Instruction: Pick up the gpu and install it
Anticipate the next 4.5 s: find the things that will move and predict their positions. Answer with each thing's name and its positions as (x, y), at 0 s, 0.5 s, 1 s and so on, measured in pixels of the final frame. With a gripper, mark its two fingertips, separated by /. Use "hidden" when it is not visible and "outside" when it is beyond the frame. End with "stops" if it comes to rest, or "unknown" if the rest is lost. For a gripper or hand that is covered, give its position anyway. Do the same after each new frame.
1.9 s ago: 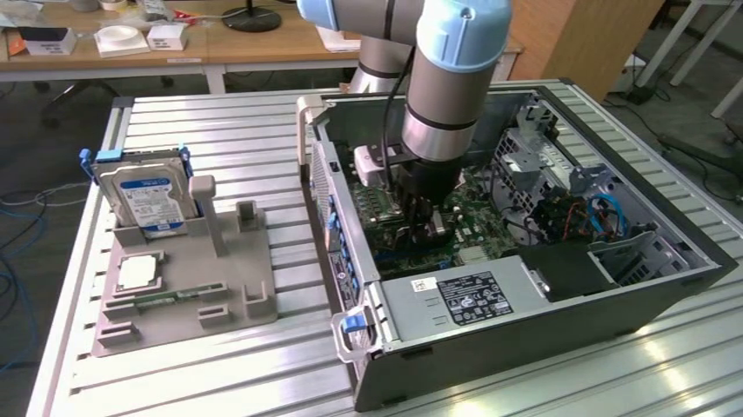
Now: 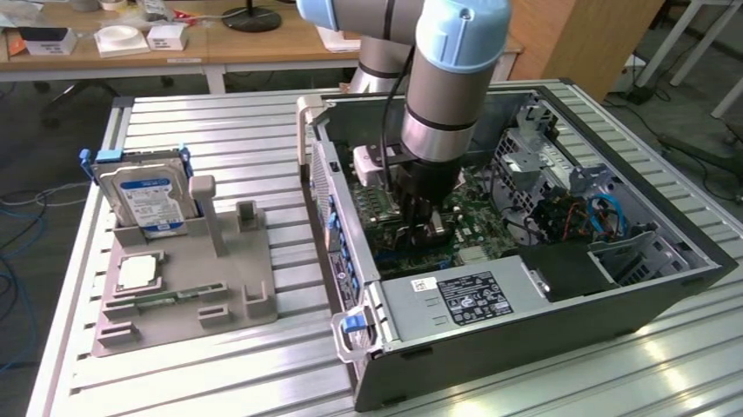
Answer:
gripper: (407, 237)/(413, 250) (407, 235)/(413, 248) (408, 231)/(414, 245) (409, 228)/(415, 241) (410, 225)/(416, 238) (411, 220)/(418, 234) (413, 216)/(419, 229) (413, 214)/(419, 227) (415, 218)/(418, 224) (416, 220)/(416, 221)

